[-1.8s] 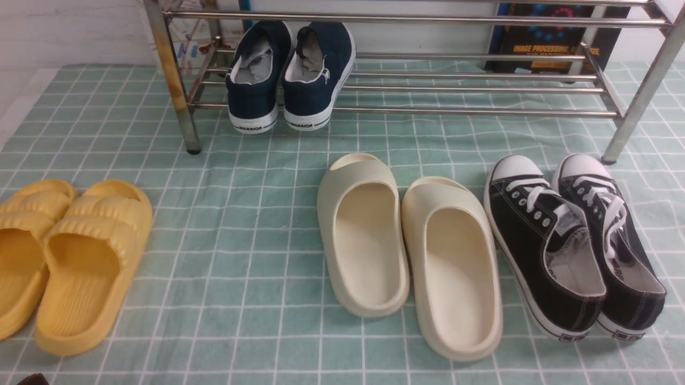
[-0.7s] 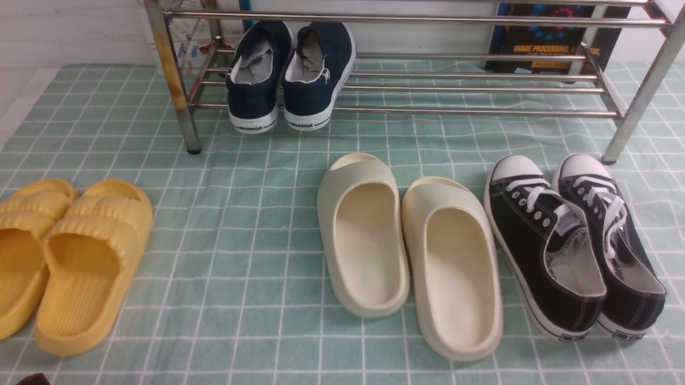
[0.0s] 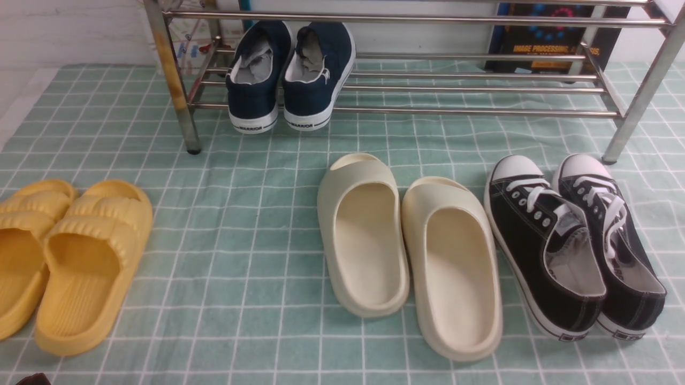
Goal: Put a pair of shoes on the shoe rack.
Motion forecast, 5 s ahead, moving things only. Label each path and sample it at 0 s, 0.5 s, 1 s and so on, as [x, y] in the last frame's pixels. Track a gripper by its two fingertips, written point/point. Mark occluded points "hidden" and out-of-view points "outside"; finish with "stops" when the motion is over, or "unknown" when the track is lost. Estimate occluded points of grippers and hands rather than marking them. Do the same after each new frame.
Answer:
black lace-up sneaker: [544, 247] [544, 247] [552, 214] [561, 181] [561, 141] [527, 113] [492, 84] [484, 80] [476, 80] stops
robot's right gripper: outside outside [545, 292]/[586, 270] [555, 309]/[557, 308] [548, 206]/[551, 205] [511, 149]/[513, 148] [490, 139]/[492, 138] [473, 123]/[474, 122] [463, 111]/[481, 99] [501, 91]/[531, 74] [562, 189]/[597, 174]

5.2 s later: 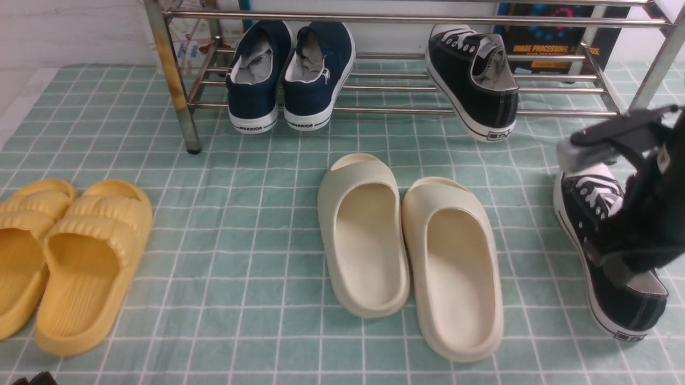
black lace-up sneaker: [610, 247] [608, 248] [607, 214] [605, 120] [570, 103] [542, 89] [542, 85] [540, 81] [537, 81] stops
robot's right gripper: [606, 274]/[645, 258] [586, 300]/[618, 288] [621, 278]/[623, 277] [609, 167]/[611, 166] [552, 134]/[554, 133] [523, 117]/[525, 116] [528, 122]/[529, 121] [529, 103]/[530, 102] [528, 93]/[559, 72] [566, 86]/[588, 74] [670, 64]/[671, 64]

